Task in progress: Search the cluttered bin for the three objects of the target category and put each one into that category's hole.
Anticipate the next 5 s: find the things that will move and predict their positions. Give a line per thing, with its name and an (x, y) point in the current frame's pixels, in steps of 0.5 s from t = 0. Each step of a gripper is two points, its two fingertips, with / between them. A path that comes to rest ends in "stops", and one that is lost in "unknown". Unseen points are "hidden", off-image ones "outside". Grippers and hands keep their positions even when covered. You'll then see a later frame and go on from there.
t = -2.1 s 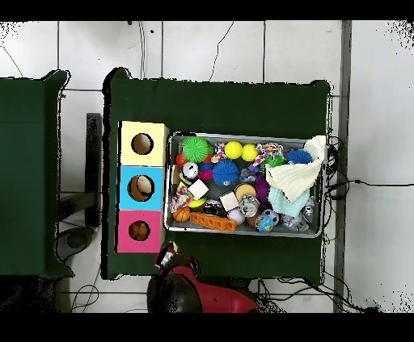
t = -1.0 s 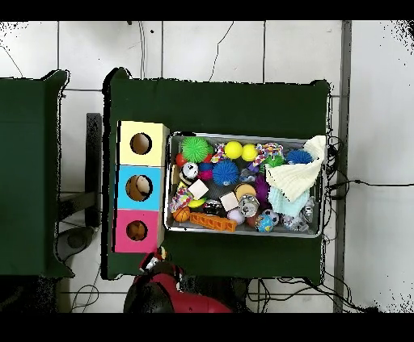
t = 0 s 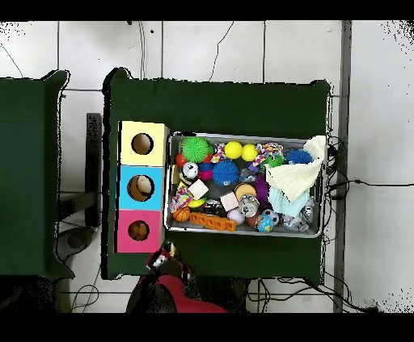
yellow plush duck: (169, 249) (168, 246) (161, 238) (158, 227) (158, 216) (154, 207) (148, 204) (148, 203) (153, 199) (153, 203) (144, 209)
gripper: (172, 248)/(174, 249) (177, 248)/(180, 250) (166, 238)/(169, 240) (161, 226)/(164, 228) (164, 215)/(166, 217) (161, 204)/(164, 207) (150, 200)/(153, 202) (150, 202)/(153, 204) (158, 195)/(160, 197) (158, 199)/(161, 201) (146, 204)/(149, 206)

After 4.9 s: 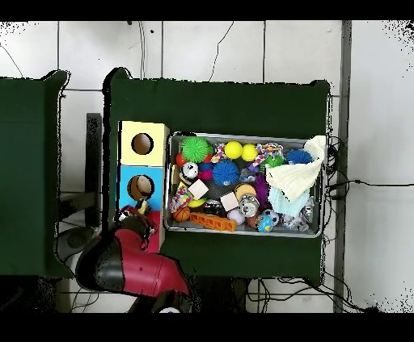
yellow plush duck: (143, 208) (146, 215) (150, 221) (151, 222) (149, 222) (149, 223) (149, 223) (149, 223) (146, 225) (139, 229) (136, 231)
gripper: (147, 204)/(149, 206) (144, 212)/(146, 213) (155, 217)/(158, 219) (155, 217)/(158, 219) (153, 217)/(156, 219) (153, 218)/(156, 219) (154, 218)/(156, 220) (153, 218)/(156, 220) (150, 219)/(153, 220) (142, 224)/(145, 225) (140, 225)/(143, 227)

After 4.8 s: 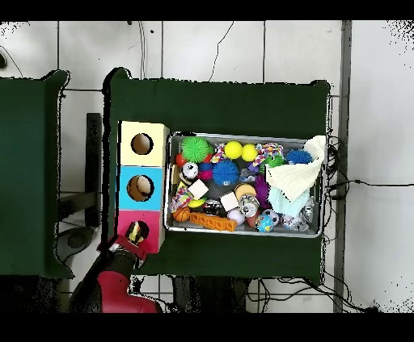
gripper: (139, 226)/(142, 227) (140, 225)/(143, 227) (138, 224)/(148, 230) (138, 224)/(148, 230) (139, 224)/(148, 230) (145, 226)/(147, 228) (145, 226)/(147, 227) (141, 225)/(149, 230) (141, 225)/(149, 230) (140, 226)/(148, 231) (139, 235)/(149, 243)

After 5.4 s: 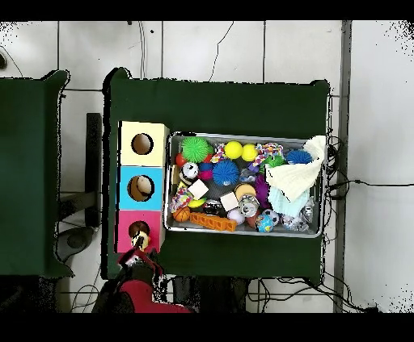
yellow plush duck: (140, 241) (138, 241) (136, 242) (134, 244) (129, 248) (126, 254) (150, 283) hidden hidden hidden hidden
gripper: (146, 240)/(156, 249) (142, 242)/(152, 250) (135, 243)/(146, 250) (131, 246)/(142, 254) (124, 264)/(135, 272) (124, 263)/(134, 271) (123, 264)/(134, 273) (121, 264)/(132, 273) (129, 253)/(140, 263) (143, 248)/(153, 258) (168, 230)/(178, 240)

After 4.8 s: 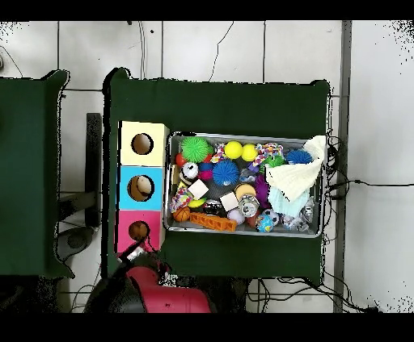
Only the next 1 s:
gripper: (152, 239)/(163, 249) (204, 217)/(214, 226) (237, 213)/(248, 219)

